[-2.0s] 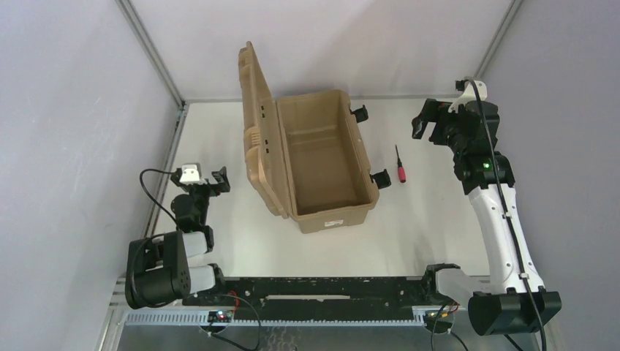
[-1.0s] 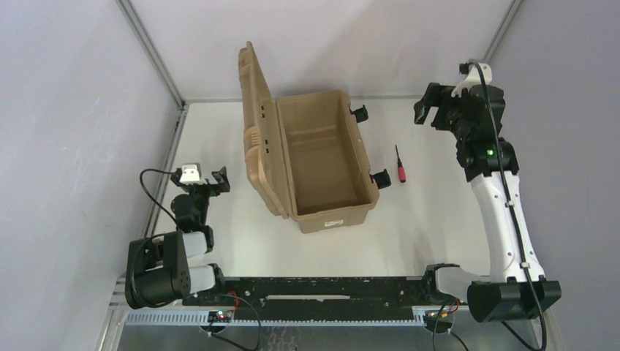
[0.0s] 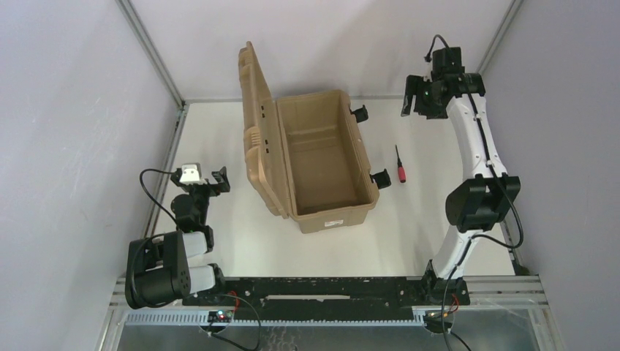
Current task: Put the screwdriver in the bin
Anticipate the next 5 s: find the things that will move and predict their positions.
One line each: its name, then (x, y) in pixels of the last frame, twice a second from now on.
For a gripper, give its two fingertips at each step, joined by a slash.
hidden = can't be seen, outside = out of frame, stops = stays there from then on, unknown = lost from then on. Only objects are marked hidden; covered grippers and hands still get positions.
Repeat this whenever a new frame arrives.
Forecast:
red-handled screwdriver: (400, 164) (400, 164) (400, 164) (400, 164) (400, 164) (400, 164) (398, 159) (391, 142) (388, 115) (384, 88) (358, 88)
right gripper: (404, 115)/(426, 118) (399, 150)/(419, 153) (396, 164)/(413, 168) (396, 171)/(409, 173) (397, 174)/(407, 174) (398, 173)/(406, 174) (395, 169)/(402, 170) (388, 151)/(394, 154) (384, 124)/(389, 128) (379, 97)/(385, 103) (353, 100)/(361, 105)

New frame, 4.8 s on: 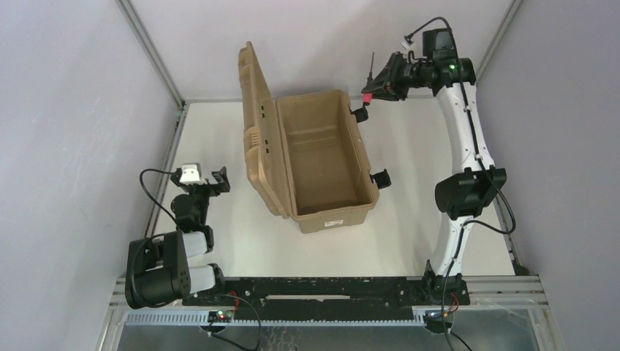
red-handled screwdriver: (369, 80) (336, 107) (325, 137) (325, 152) (325, 162) stops
right gripper: (363, 91)/(371, 97) (332, 118)/(340, 122) (320, 147)/(329, 148) (322, 160)/(330, 161) (323, 169)/(330, 169) (320, 167)/(332, 167) (316, 157)/(330, 157) (316, 139)/(334, 139) (340, 110)/(358, 110) (374, 107)/(392, 108) (391, 123)/(408, 125)

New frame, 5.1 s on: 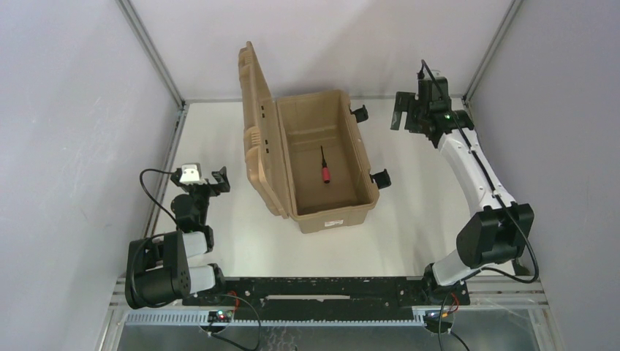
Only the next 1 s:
right gripper: (393, 129)/(411, 131) (392, 142)/(409, 144) (391, 153)/(408, 155)

